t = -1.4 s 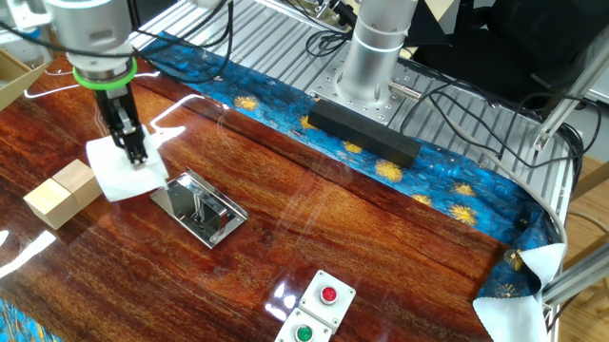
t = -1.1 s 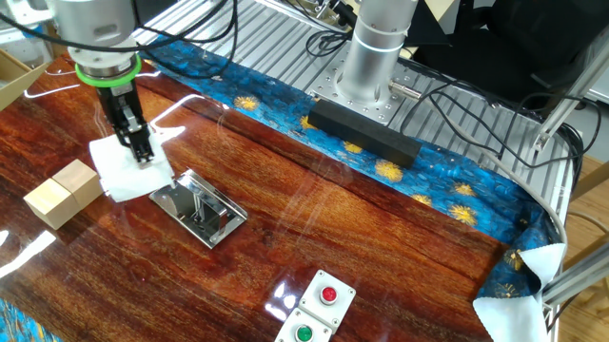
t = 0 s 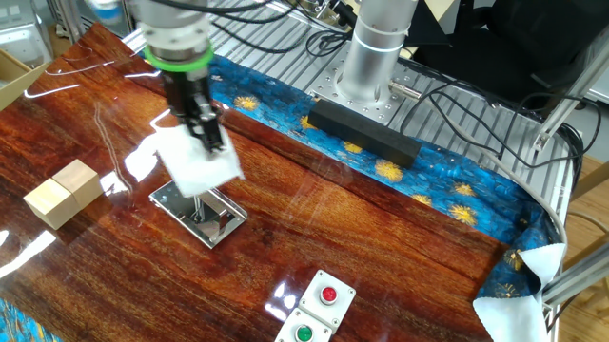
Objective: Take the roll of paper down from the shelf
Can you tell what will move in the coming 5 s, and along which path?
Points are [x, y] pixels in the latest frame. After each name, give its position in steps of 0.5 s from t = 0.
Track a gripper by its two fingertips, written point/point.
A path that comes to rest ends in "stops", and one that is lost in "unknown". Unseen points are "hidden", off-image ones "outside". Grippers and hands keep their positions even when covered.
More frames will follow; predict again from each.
white toilet paper roll: [198, 159] [207, 172] [203, 176] [202, 177] [203, 177] [211, 180] [223, 184] [254, 195] [262, 203] [263, 207] [262, 209]
gripper: [219, 161]/[194, 132] [223, 172]/[197, 144] [222, 174]/[195, 146] [219, 176]/[191, 148] [222, 173]/[188, 150] [227, 173]/[191, 152] [245, 183]/[215, 155] [274, 195]/[246, 165] [281, 202]/[252, 173] [282, 205]/[250, 178] [280, 210]/[251, 180]

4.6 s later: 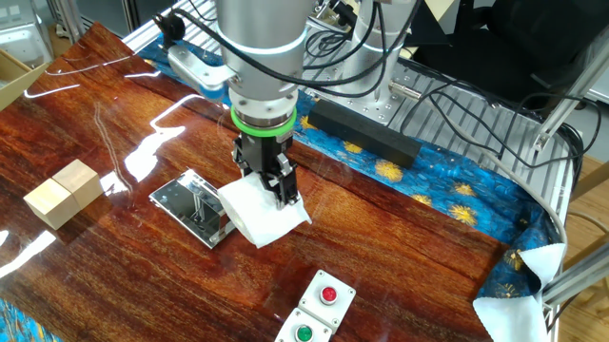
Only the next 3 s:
white toilet paper roll: [263, 207] [262, 209] [263, 209] [268, 214] [293, 240] [281, 236] [278, 233]
gripper: [282, 206]/[250, 178] [279, 209]/[252, 180] [280, 209]/[254, 180] [280, 210]/[255, 178] [283, 211]/[252, 175] [283, 206]/[253, 169] [280, 193]/[249, 156]

